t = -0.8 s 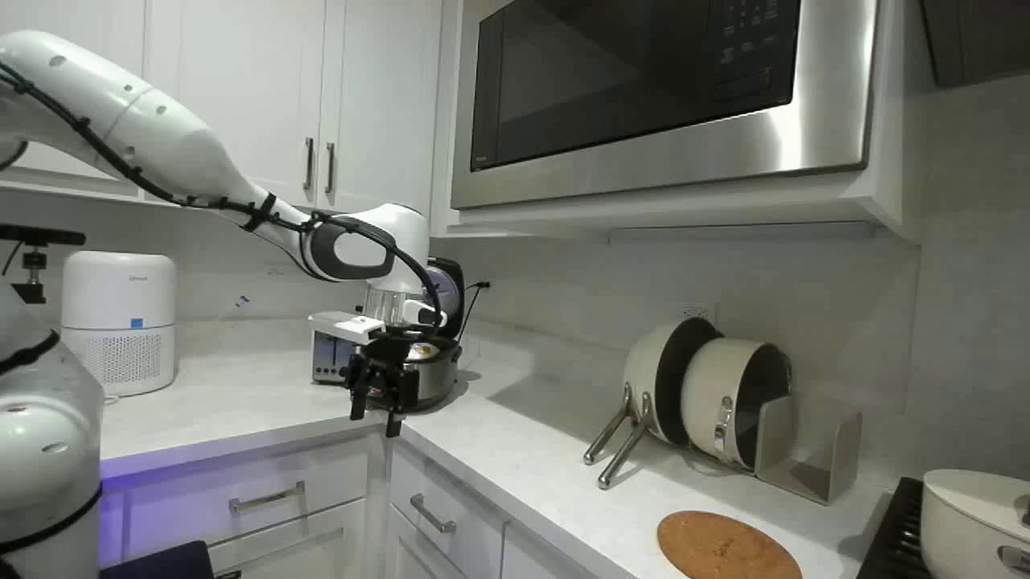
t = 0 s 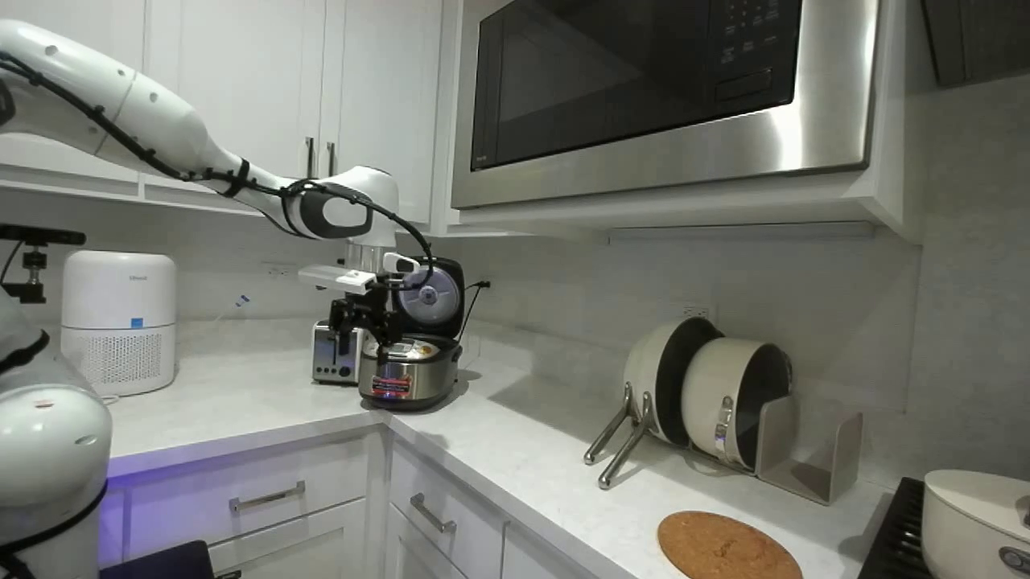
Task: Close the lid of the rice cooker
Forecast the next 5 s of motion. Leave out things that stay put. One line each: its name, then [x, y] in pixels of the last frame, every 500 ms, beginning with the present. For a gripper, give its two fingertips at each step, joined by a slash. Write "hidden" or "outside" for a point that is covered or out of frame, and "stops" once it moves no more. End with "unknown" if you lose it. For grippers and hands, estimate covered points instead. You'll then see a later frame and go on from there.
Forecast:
gripper: [383, 364]/[347, 355] [370, 294]/[330, 289] [352, 242]/[313, 240] [346, 216]/[315, 218] [351, 202]/[340, 204] [369, 210]/[368, 210] [382, 222]/[382, 222] [395, 232]/[395, 232] [414, 241]/[414, 242] [431, 259]/[431, 259] [437, 267]/[437, 267]

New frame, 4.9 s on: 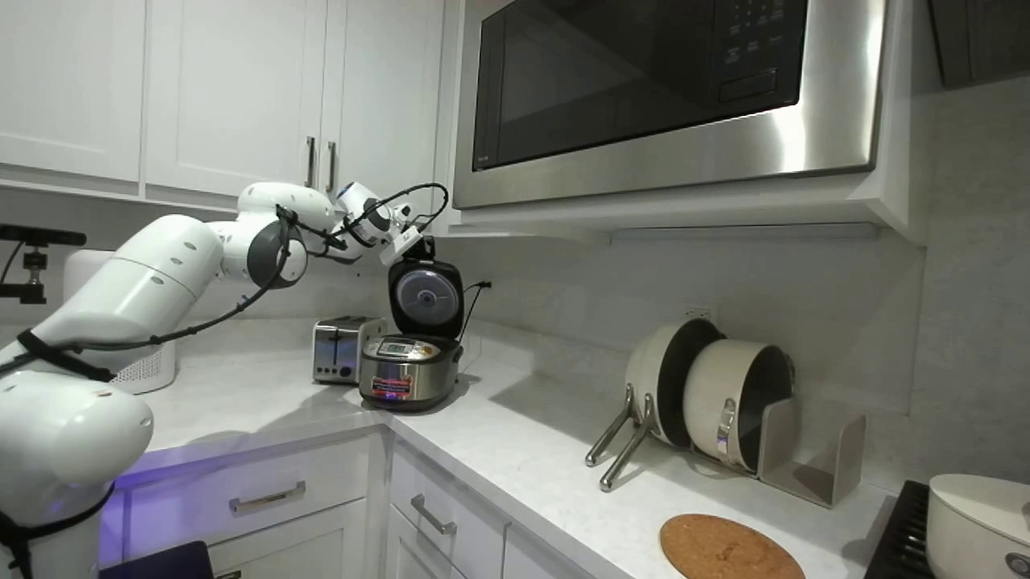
black rice cooker lid: [425, 298] [424, 302] [419, 311] [416, 322] [415, 329] stops
gripper: [436, 266]/[436, 266] [436, 272]/[436, 272] [429, 288]/[428, 288] [427, 301]/[426, 301] [423, 322]/[423, 322] [422, 325]/[422, 325] [422, 325]/[422, 325] [422, 325]/[422, 325] [420, 326]/[420, 326] [415, 328]/[410, 328] [383, 297]/[357, 297]

